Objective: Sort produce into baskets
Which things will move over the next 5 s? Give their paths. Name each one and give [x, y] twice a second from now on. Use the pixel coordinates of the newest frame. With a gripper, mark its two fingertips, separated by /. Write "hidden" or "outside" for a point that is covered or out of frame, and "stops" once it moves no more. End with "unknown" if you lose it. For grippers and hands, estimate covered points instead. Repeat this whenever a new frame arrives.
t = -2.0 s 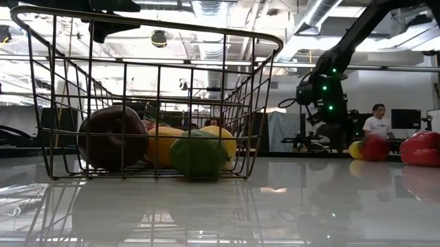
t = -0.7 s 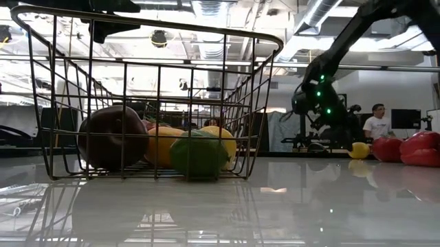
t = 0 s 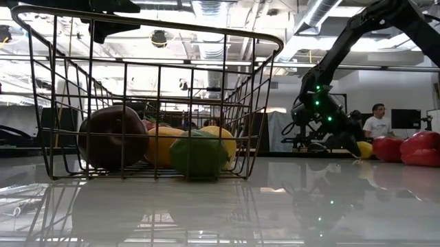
large yellow lemon: [362, 150] [335, 133] [284, 75] [221, 29] [178, 78] [164, 115] [167, 123] [170, 129] stops
red bell pepper: [423, 149] [423, 149] [423, 149] [423, 149] [423, 149] [418, 149] [410, 149] [404, 149] [407, 149] stops
robot's right gripper: [363, 155]/[368, 145] [355, 151]/[357, 143] [283, 92]/[286, 93] outside/[209, 14] [227, 40]/[224, 52] [352, 107]/[344, 102] [438, 131]/[412, 121] [438, 136]/[412, 126] [426, 147]/[404, 134] [418, 150]/[402, 138] [407, 145]/[398, 138]

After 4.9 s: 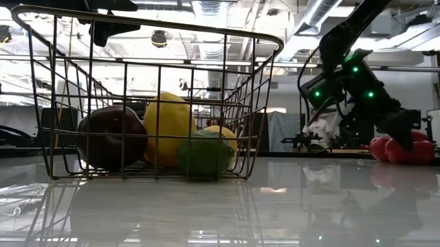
red bell pepper: [410, 149] [410, 149] [410, 149] [417, 148] [417, 148] [375, 129] [334, 109] [239, 63] [204, 113] hidden hidden
robot's right gripper: [414, 147]/[403, 139] [356, 118]/[353, 115] [386, 141]/[377, 136] [420, 150]/[404, 143] [419, 151]/[406, 143] [395, 142]/[388, 138] [330, 106]/[329, 105] [228, 49]/[231, 50] [225, 68]/[230, 71] [323, 120]/[325, 114] [376, 143]/[379, 131]

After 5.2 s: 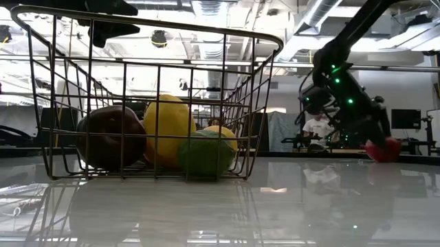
large yellow lemon: [169, 131] [169, 131] [169, 131] [169, 131] [169, 131] [170, 132] [169, 138] [168, 141] [165, 141] stops
red pomegranate: [383, 149] [374, 149] [356, 146] [303, 91] [237, 27] [197, 83] [201, 110] [210, 113] stops
robot's right gripper: [389, 147]/[392, 134] [383, 159]/[386, 146] [375, 155]/[371, 144] [322, 120]/[319, 111] [239, 21]/[239, 30] [215, 38]/[216, 52] [196, 77]/[204, 84] [214, 104]/[220, 97] [226, 107]/[230, 97] [212, 64]/[218, 60] [256, 57]/[264, 60]

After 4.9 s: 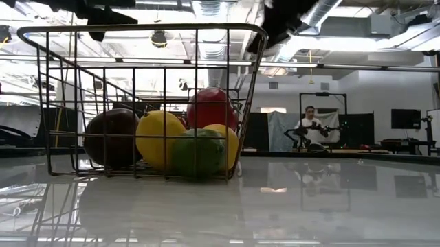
robot's left gripper: [137, 22]/[135, 8] [136, 21]/[136, 9] [118, 43]/[119, 32] [119, 63]/[117, 55] [121, 67]/[116, 58] stops
robot's right gripper: [246, 52]/[253, 54] [295, 69]/[301, 75] [319, 89]/[321, 99] [327, 95]/[330, 104] [329, 93]/[335, 105] stops

